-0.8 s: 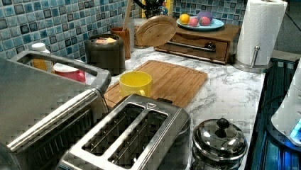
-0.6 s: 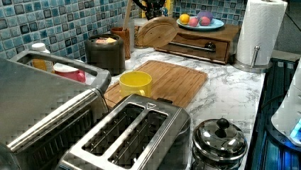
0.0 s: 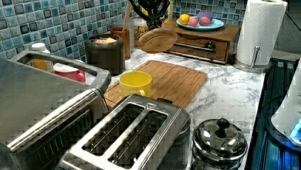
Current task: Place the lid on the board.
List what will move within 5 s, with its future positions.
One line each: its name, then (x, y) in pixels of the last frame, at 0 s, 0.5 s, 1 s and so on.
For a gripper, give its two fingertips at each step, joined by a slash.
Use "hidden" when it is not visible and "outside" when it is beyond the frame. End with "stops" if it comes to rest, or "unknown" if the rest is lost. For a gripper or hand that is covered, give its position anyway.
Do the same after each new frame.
wooden lid with post handle: (157, 39) (164, 45) (169, 49) (172, 52) (173, 52) (174, 56) (170, 60) (167, 63) stops
robot gripper: (152, 32)/(159, 31) (159, 36)/(165, 35) (164, 39)/(171, 39) (169, 41)/(176, 41) (170, 40)/(176, 40) (170, 43)/(177, 43) (167, 46)/(174, 46) (163, 48)/(172, 49) (156, 49)/(174, 50) (154, 46)/(175, 47) (154, 46)/(175, 47)

